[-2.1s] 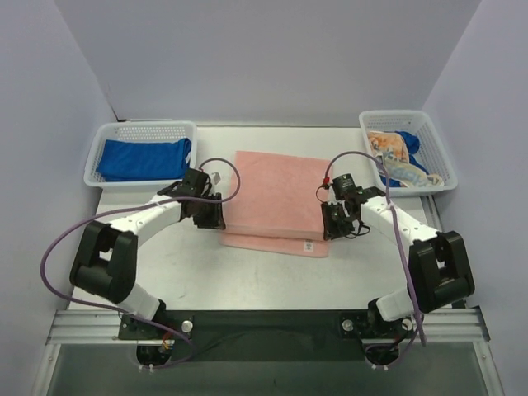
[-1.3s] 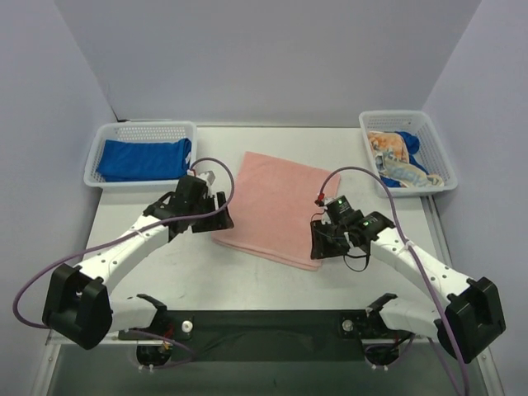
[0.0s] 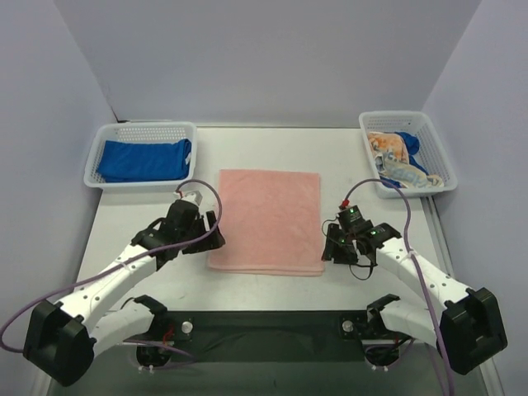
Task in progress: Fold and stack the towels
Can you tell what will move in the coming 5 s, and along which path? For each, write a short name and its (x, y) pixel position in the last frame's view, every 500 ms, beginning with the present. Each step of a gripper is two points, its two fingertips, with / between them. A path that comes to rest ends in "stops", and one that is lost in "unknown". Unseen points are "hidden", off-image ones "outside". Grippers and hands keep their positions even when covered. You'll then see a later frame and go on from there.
pink towel: (268, 223) (268, 223) (268, 223) (270, 225) (275, 231) (276, 234) (276, 238) stops
robot's left gripper: (203, 245)/(224, 241) (202, 260)/(216, 257) (210, 262)/(212, 262) (210, 263)/(211, 263) (211, 265)/(212, 265) (211, 266)/(212, 266) (209, 268)/(210, 268) (195, 262)/(216, 256) (209, 243)/(230, 241) (229, 196)/(248, 196) (215, 237)/(234, 231)
robot's right gripper: (321, 258)/(330, 260) (317, 265)/(324, 267) (320, 266)/(320, 266) (321, 255)/(321, 255) (324, 282)/(324, 282) (316, 263)/(316, 263) (320, 294)/(320, 294) (319, 278)/(329, 282) (322, 239)/(332, 241) (323, 201)/(328, 202) (311, 208)/(316, 210)

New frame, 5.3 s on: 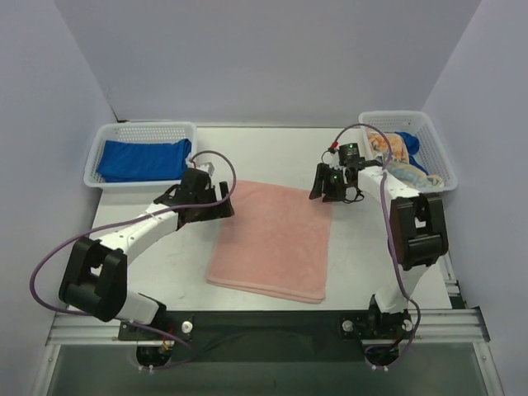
pink towel: (275, 241) (275, 241) (275, 241) (275, 241) (275, 241) (275, 241) (275, 241) (275, 240) (280, 224) (279, 212) (278, 222)
robot's left gripper: (209, 216)/(233, 212) (218, 175)/(241, 177) (224, 183)/(245, 186) (224, 181)/(242, 183) (227, 180)/(243, 182) (231, 181)/(241, 181) (232, 182)/(240, 183) (237, 183)/(237, 183) (233, 167)/(233, 167) (230, 163)/(230, 163) (222, 188)/(222, 188)
robot's right gripper: (311, 197)/(321, 199) (328, 190)/(341, 193) (327, 199)/(335, 201) (327, 198)/(334, 199) (327, 199)/(330, 200) (327, 200)/(328, 200) (327, 200)/(328, 200) (328, 199)/(328, 199) (330, 170)/(331, 170) (332, 167)/(332, 167) (330, 192)/(331, 192)

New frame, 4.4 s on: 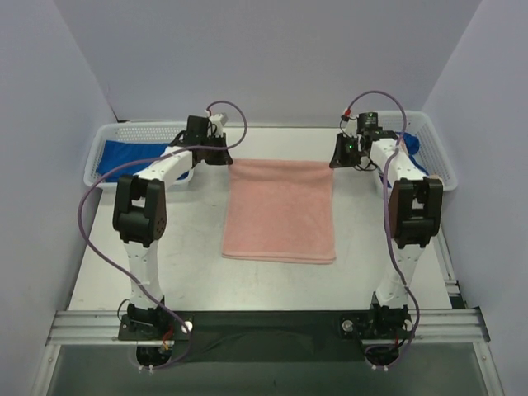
pink towel: (280, 211) (278, 220) (278, 234) (275, 238) (275, 238) (275, 240) (275, 242) (276, 244) (275, 245) (270, 244) (268, 246)
robot's left gripper: (231, 160)/(231, 160) (223, 182)/(223, 182) (221, 232)/(221, 232) (219, 250)/(219, 250) (218, 242)/(218, 242) (218, 247)/(218, 247) (206, 260)/(229, 256) (230, 244)/(242, 243) (227, 270)/(235, 270) (218, 258)/(239, 258) (215, 269)/(227, 268)
robot's right gripper: (332, 165)/(332, 165) (331, 185)/(332, 185) (333, 223)/(333, 223) (328, 244)/(329, 244) (329, 240)/(330, 240) (330, 242)/(331, 242) (325, 254)/(335, 256) (311, 242)/(317, 242) (319, 270)/(323, 271) (306, 246)/(309, 246) (281, 263)/(284, 263)

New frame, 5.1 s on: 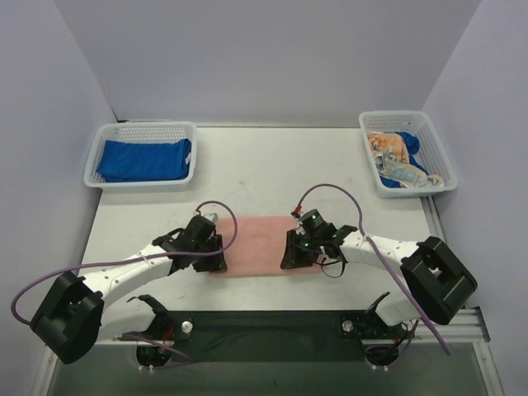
pink towel: (268, 246) (267, 246) (267, 243) (272, 241) (275, 239) (275, 239) (277, 239) (285, 240) stops
robot's left gripper: (215, 268)/(226, 267) (211, 263)/(228, 261) (214, 261)/(224, 257) (221, 248)/(242, 240) (177, 239)/(200, 226) (167, 250)/(190, 235) (169, 250)/(191, 235) (190, 251)/(208, 235) (213, 241)/(229, 225) (220, 241)/(235, 224) (227, 240)/(241, 222)
robot's right gripper: (282, 265)/(285, 265) (304, 252)/(307, 253) (315, 262)/(317, 263) (329, 234)/(336, 235) (244, 257)/(263, 239) (213, 270)/(226, 250) (224, 260)/(227, 257) (238, 251)/(239, 251) (236, 242)/(237, 242) stops

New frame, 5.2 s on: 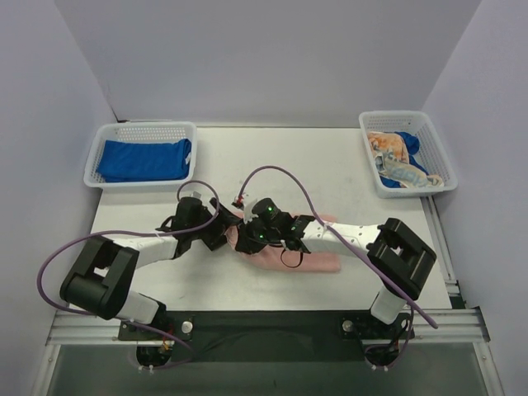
pink towel: (285, 242) (283, 242) (282, 243) (261, 219) (235, 188) (209, 156) (180, 138) (169, 139) (160, 138) (156, 140) (152, 142)
robot's left gripper: (230, 239)/(243, 221) (233, 241)/(238, 233) (232, 239)/(233, 238) (223, 221)/(225, 220) (211, 164)/(213, 163) (178, 127)/(180, 126) (151, 106)/(153, 105) (127, 114)/(129, 113) (115, 113)/(117, 112) (110, 116)/(112, 115) (108, 120)/(110, 120)
robot's right gripper: (237, 247)/(238, 246) (238, 247)/(238, 246) (234, 264)/(246, 251) (271, 240)/(294, 224) (303, 252)/(329, 240) (305, 254)/(331, 242) (303, 251)/(329, 239) (301, 251)/(327, 239) (300, 251)/(325, 238) (297, 248)/(323, 236) (295, 245)/(320, 233)

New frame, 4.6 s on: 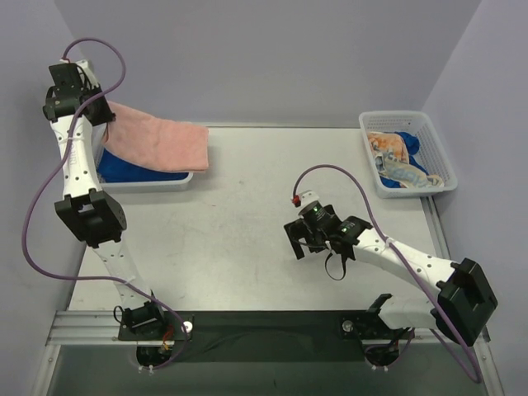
pink towel: (155, 141) (151, 143) (144, 149) (138, 155) (136, 156) stops
robot's left gripper: (111, 118)/(113, 117) (106, 121)/(108, 120) (107, 127)/(109, 126) (92, 143)/(116, 135) (85, 128)/(111, 121) (154, 141)/(172, 136) (179, 141)/(196, 138) (177, 138)/(192, 136) (171, 143)/(185, 141) (175, 149)/(183, 148) (168, 147)/(175, 146)

